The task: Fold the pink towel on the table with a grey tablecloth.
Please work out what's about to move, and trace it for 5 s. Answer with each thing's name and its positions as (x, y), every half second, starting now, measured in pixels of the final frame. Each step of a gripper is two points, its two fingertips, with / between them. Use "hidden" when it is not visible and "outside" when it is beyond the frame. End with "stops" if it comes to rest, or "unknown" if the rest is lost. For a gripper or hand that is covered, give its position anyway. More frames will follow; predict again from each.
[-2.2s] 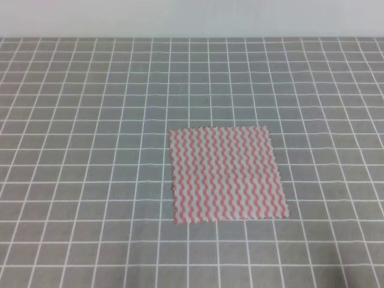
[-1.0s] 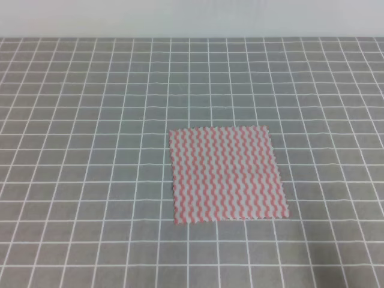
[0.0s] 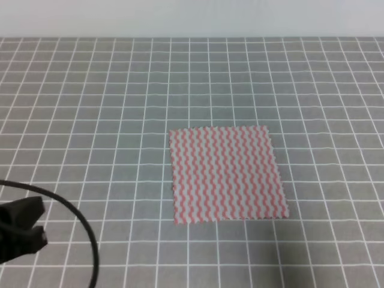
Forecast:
left gripper: (43, 203)/(46, 236) (83, 198)/(84, 231) (114, 194)/(114, 227) (115, 195)/(114, 228) (118, 197)/(116, 230) (118, 197)/(116, 230) (118, 197)/(116, 230) (118, 197)/(117, 231) (119, 197)/(117, 231) (132, 198)/(130, 224) (149, 199)/(146, 215)
right gripper: outside outside (286, 199)/(285, 210) (281, 193)/(278, 207) (276, 188)/(275, 208) (275, 190)/(275, 211) (272, 189)/(272, 209) (271, 190)/(274, 210) (271, 193)/(279, 213) (268, 178)/(275, 197) (263, 159)/(270, 177)

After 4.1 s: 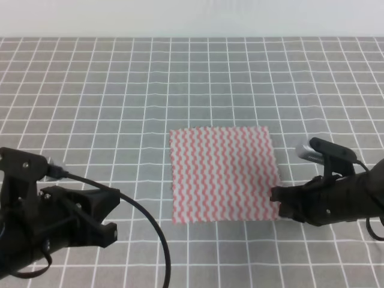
pink zigzag towel: (225, 175) (222, 171) (219, 168) (217, 165) (216, 164) stops
left gripper: (119, 197)/(117, 232) (135, 198)/(133, 222) (152, 199)/(150, 213) (166, 200)/(166, 209) (173, 198)/(182, 223) (181, 194)/(193, 224) (183, 204)/(192, 232) (185, 198)/(193, 221) (185, 191)/(191, 207) (182, 194)/(186, 206) (181, 195)/(183, 201)
right gripper: (271, 193)/(280, 214) (267, 174)/(274, 193) (262, 155)/(268, 173) (258, 138)/(263, 155) (252, 129)/(258, 146) (250, 126)/(256, 142) stops

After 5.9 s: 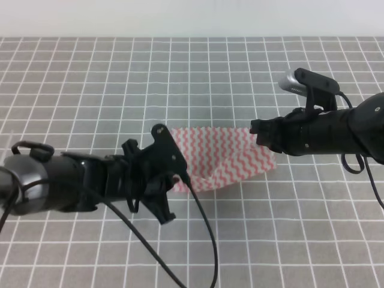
pink zigzag towel: (219, 158) (223, 154) (225, 155) (225, 153) (224, 152) stops
left gripper: (179, 174)/(180, 179) (182, 152)/(183, 157) (181, 150)/(182, 155) (182, 144)/(184, 149) (181, 146)/(182, 151) (181, 148)/(182, 153) (181, 148)/(182, 153) (182, 145)/(184, 149) (184, 139)/(186, 143) (182, 141)/(184, 146) (181, 141)/(183, 147)
right gripper: (251, 127)/(257, 142) (254, 123)/(261, 139) (260, 130)/(268, 148) (256, 123)/(263, 142) (257, 118)/(265, 137) (254, 122)/(261, 142) (253, 122)/(260, 142) (253, 120)/(261, 140) (255, 117)/(263, 136) (256, 116)/(263, 135) (260, 114)/(267, 134)

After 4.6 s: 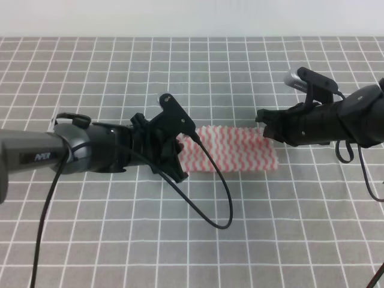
left gripper: (181, 142)/(183, 147) (181, 141)/(183, 146) (181, 141)/(183, 146) (181, 137)/(186, 147) (176, 112)/(181, 120) (189, 115)/(193, 121) (195, 120)/(200, 125) (203, 101)/(210, 116) (200, 99)/(209, 117) (186, 116)/(197, 129) (186, 123)/(196, 134)
right gripper: (256, 116)/(263, 135) (260, 113)/(268, 133) (259, 115)/(267, 135) (259, 116)/(266, 135) (259, 116)/(266, 136) (259, 115)/(266, 134) (262, 111)/(267, 128) (255, 110)/(258, 128) (249, 114)/(251, 134) (248, 119)/(250, 142) (248, 120)/(250, 144)

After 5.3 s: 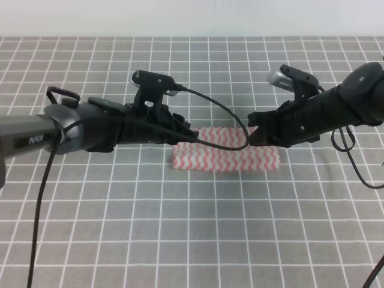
left gripper: (190, 125)/(199, 136) (191, 121)/(200, 131) (190, 128)/(200, 141) (189, 135)/(200, 152) (188, 141)/(198, 157) (188, 146)/(197, 161) (181, 145)/(190, 156) (185, 136)/(194, 147) (188, 127)/(198, 138) (191, 118)/(202, 128) (182, 125)/(191, 135)

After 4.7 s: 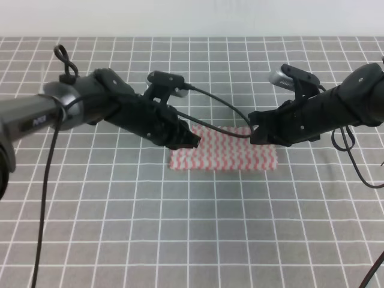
pink zigzag towel: (223, 148) (223, 148) (223, 148) (223, 148) (223, 148) (222, 148) (222, 147) (219, 144) stops
left gripper: (190, 129)/(200, 141) (176, 122)/(185, 130) (179, 119)/(186, 126) (185, 115)/(194, 131) (184, 121)/(192, 138) (185, 122)/(191, 137) (186, 122)/(190, 135) (185, 118)/(188, 133) (185, 106)/(188, 120) (186, 117)/(191, 127) (183, 128)/(190, 137)
right gripper: (248, 118)/(251, 142) (249, 118)/(251, 142) (250, 117)/(252, 140) (249, 116)/(252, 139) (249, 116)/(252, 139) (249, 116)/(252, 139) (249, 116)/(252, 139) (249, 116)/(252, 139) (249, 116)/(252, 139) (253, 116)/(259, 141) (255, 114)/(261, 139)

